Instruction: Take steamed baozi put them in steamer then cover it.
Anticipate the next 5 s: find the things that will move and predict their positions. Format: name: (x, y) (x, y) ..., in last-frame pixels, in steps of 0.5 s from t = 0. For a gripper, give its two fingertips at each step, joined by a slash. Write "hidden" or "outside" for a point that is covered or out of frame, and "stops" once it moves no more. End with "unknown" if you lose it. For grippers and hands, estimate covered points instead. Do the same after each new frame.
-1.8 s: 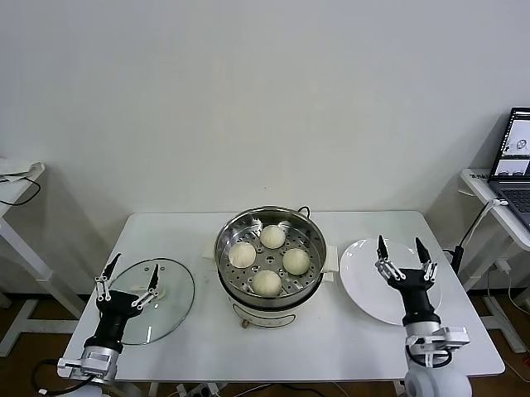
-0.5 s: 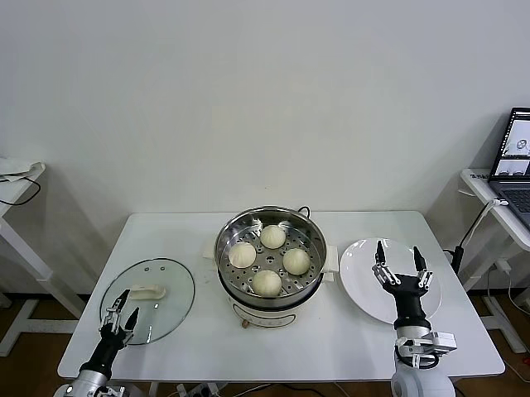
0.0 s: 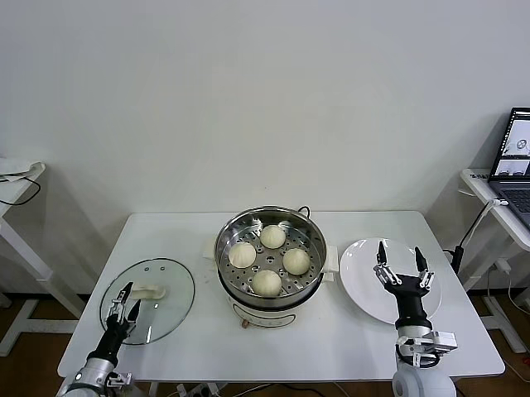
glass lid with white handle: (147, 301) (147, 301) (148, 301) (148, 300) (145, 297) (130, 288) (129, 269) (164, 255) (211, 251) (244, 249) (263, 247)
robot's left gripper: (132, 281)/(140, 299) (136, 269)/(144, 287) (138, 263)/(146, 281) (141, 263)/(148, 278) (145, 268)/(147, 273) (132, 259)/(133, 262) (117, 235)/(118, 238) (159, 217)/(160, 220) (209, 214)/(210, 218) (244, 213)/(244, 216) (263, 212)/(263, 215)
robot's right gripper: (419, 248)/(384, 242) (418, 248)/(383, 243) (417, 250)/(382, 245) (416, 251)/(381, 246) (416, 251)/(381, 246) (417, 249)/(382, 244) (416, 248)/(381, 244) (420, 252)/(385, 246) (421, 256)/(385, 250) stops

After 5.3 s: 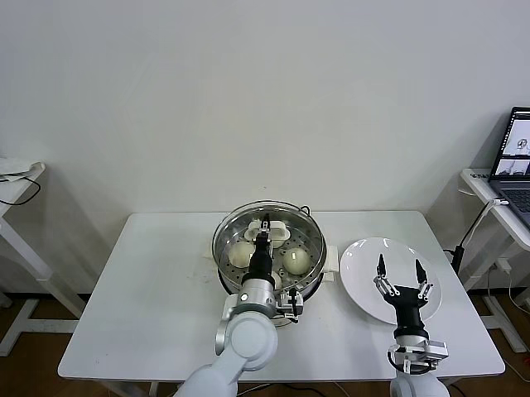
robot's left gripper: (267, 212)/(268, 215) (270, 211)/(270, 214) (272, 214)/(272, 217) (272, 217)/(272, 220) (273, 218)/(273, 221) (272, 213)/(272, 229) (258, 212)/(262, 235) (197, 215)/(222, 238) (156, 237)/(195, 251) (143, 250)/(184, 259) (144, 254)/(184, 263)
robot's right gripper: (419, 259)/(384, 254) (418, 260)/(383, 255) (416, 260)/(381, 255) (414, 260)/(379, 255) (414, 259)/(379, 255) (413, 259)/(378, 255) (413, 259)/(379, 255) (417, 257)/(382, 254) (422, 251)/(386, 248) stops

